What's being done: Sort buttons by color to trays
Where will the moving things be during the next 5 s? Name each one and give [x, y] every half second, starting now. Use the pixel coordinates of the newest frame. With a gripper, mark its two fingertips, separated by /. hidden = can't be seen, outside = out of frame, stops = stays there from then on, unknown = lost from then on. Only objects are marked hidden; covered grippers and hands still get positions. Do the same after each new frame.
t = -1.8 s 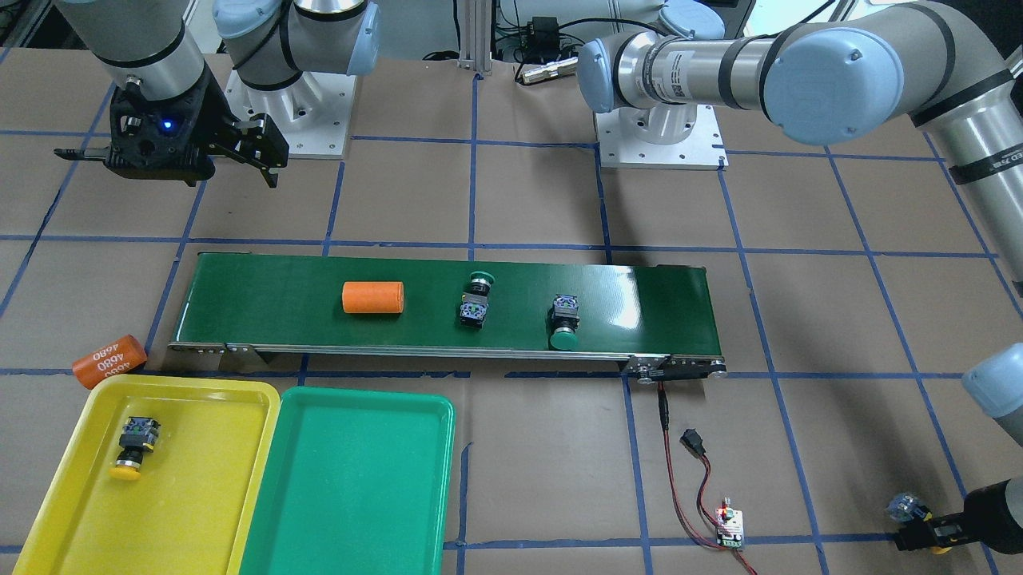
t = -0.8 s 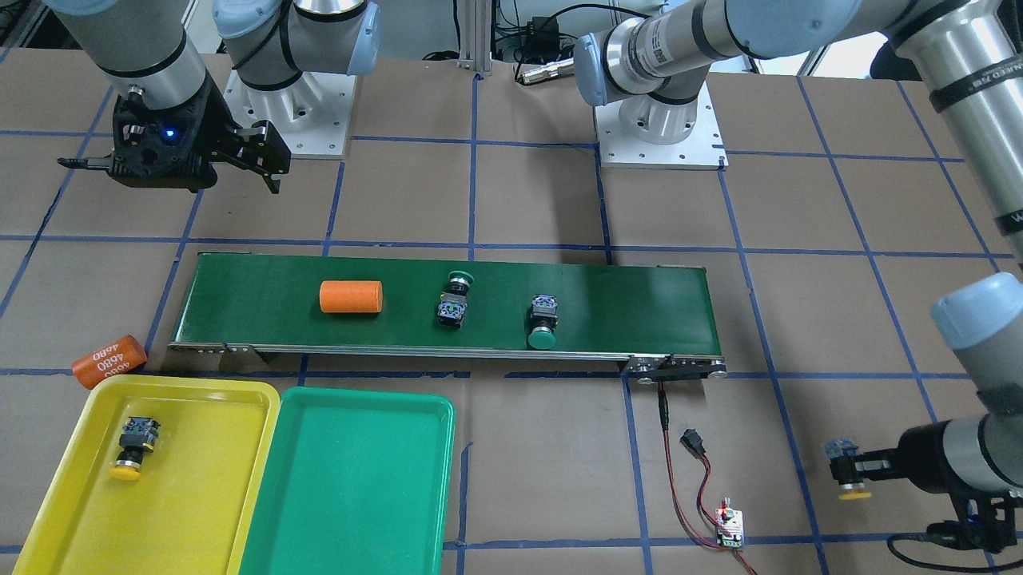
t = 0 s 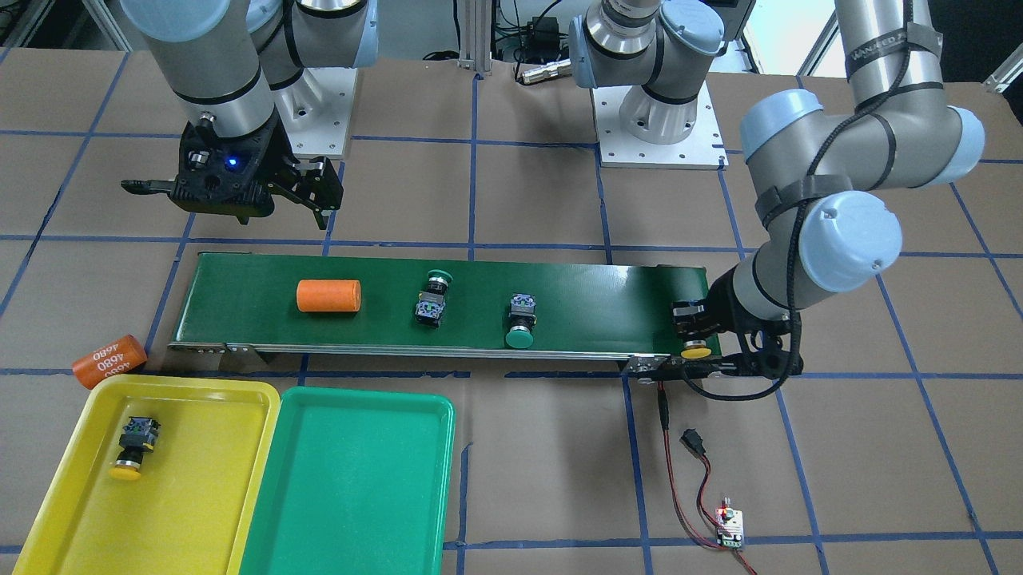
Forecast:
orange cylinder: [328, 295] [316, 295] [306, 295] [297, 294] [289, 294] hidden hidden hidden hidden hidden hidden
green push button: [432, 297] [420, 297] [411, 298] [402, 299] [389, 305] [361, 331] [332, 357] [311, 387] [314, 432] [318, 452] [323, 454]
green push button: [521, 319] [508, 319] [499, 319] [491, 319] [482, 319] [469, 319] [457, 318] [445, 318] [431, 318] [419, 318] [408, 318]
yellow push button: [692, 332] [657, 319] [646, 318] [637, 318] [627, 318] [616, 318] [604, 318] [592, 318] [579, 317] [568, 316] [557, 316]
robot's left gripper: [699, 334]/[679, 334] [666, 317]/[645, 316] [693, 317]/[636, 314] [723, 288]/[649, 281] [748, 269]/[665, 262] [748, 265]/[664, 258] [750, 258]/[666, 253] [745, 256]/[662, 253] [743, 253]/[661, 254] stops
robot's right gripper: [320, 227]/[248, 221] [351, 276]/[283, 270] [395, 306]/[331, 300] [412, 318]/[352, 311] [403, 311]/[351, 303] [382, 303]/[357, 299] [352, 338]/[324, 332] [318, 420]/[288, 417] [321, 451]/[293, 448] [327, 453]/[288, 448] [334, 409]/[267, 401]

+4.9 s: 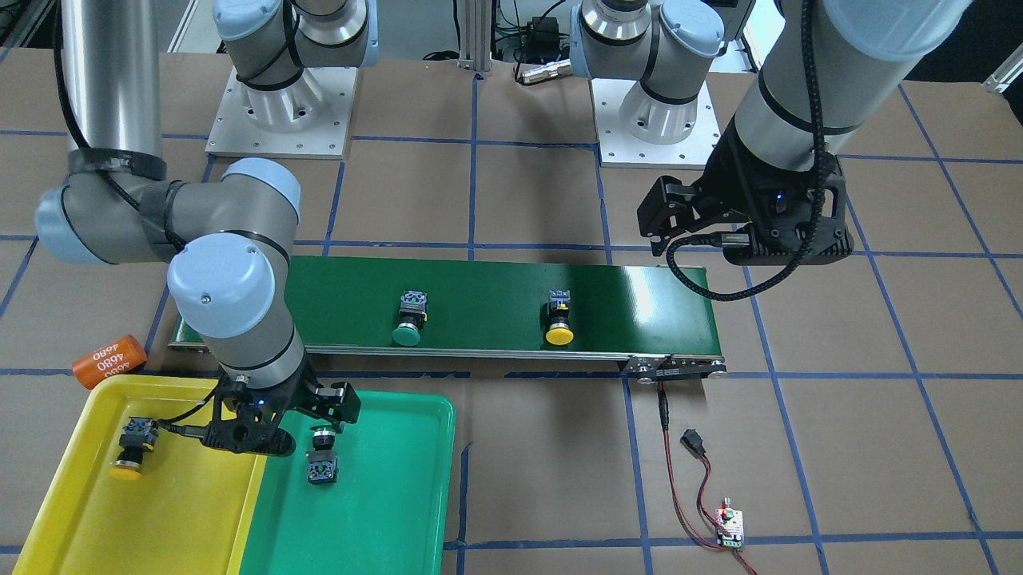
orange cylinder: hidden hidden hidden [184, 292] [170, 300] stops
green push button: [411, 318] [401, 317] [391, 317] [380, 316] [366, 316] [350, 333] [333, 358] hidden hidden [363, 458] [363, 458]
yellow push button: [559, 316] [549, 316] [539, 316] [528, 316] [515, 316] [502, 316] [490, 315] [479, 315] [467, 315] [455, 315] [442, 314]
robot's right gripper: [333, 428]/[267, 420] [351, 335]/[285, 328] [373, 291]/[313, 287] [388, 285]/[330, 283] [390, 295]/[333, 292] [371, 300]/[338, 298] [352, 328]/[324, 326] [355, 406]/[326, 404] [363, 429]/[333, 428] [370, 423]/[315, 420] [357, 344]/[292, 339]

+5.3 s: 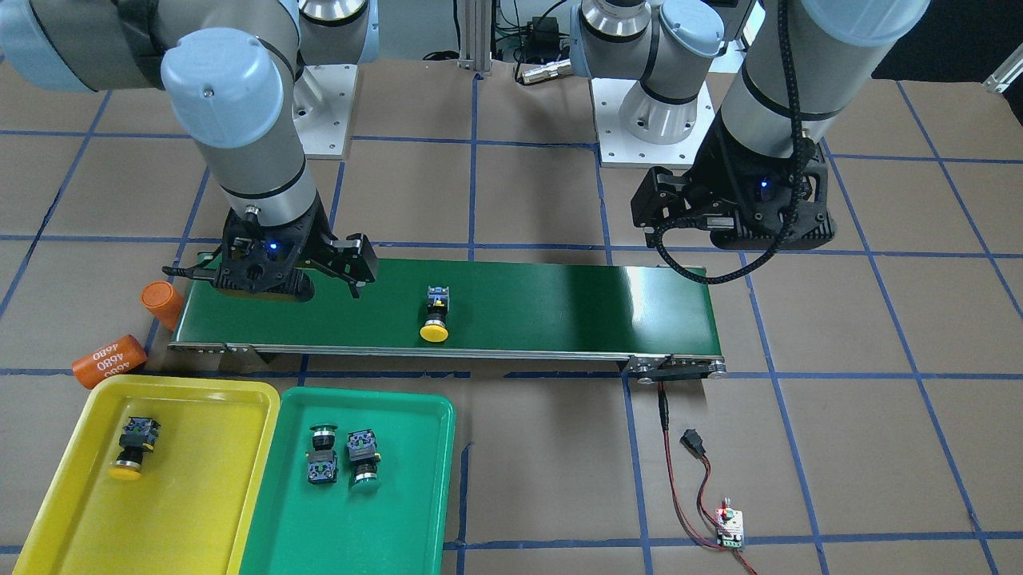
yellow push button: [435, 313] [423, 313] [411, 313] [399, 313] [376, 322] [352, 330] [326, 341] [212, 404] [193, 434] [183, 456] [181, 461]
robot's right gripper: [352, 296]/[281, 289] [366, 263]/[299, 257] [407, 277]/[345, 273] [419, 285]/[360, 281] [416, 294]/[361, 291] [391, 290]/[370, 289] [346, 314]/[322, 311] [243, 373]/[218, 368] [193, 406]/[168, 402] [193, 411]/[142, 402] [185, 384]/[109, 370]

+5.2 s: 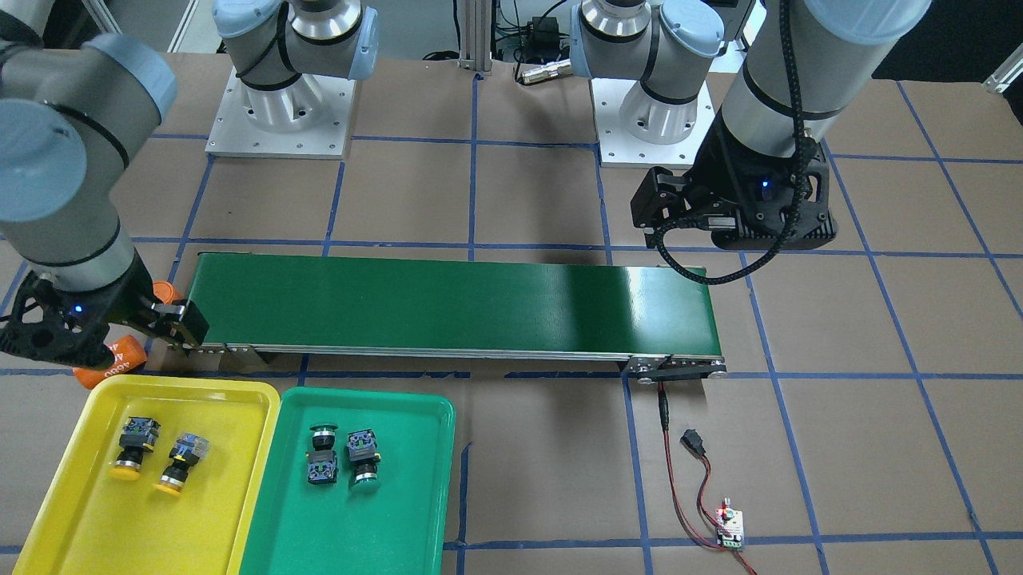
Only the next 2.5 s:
robot's right gripper: [180, 354]/[102, 338] [181, 217]/[97, 199] [225, 154]/[144, 141] [256, 154]/[179, 144] [287, 155]/[211, 146] [287, 155]/[211, 145]

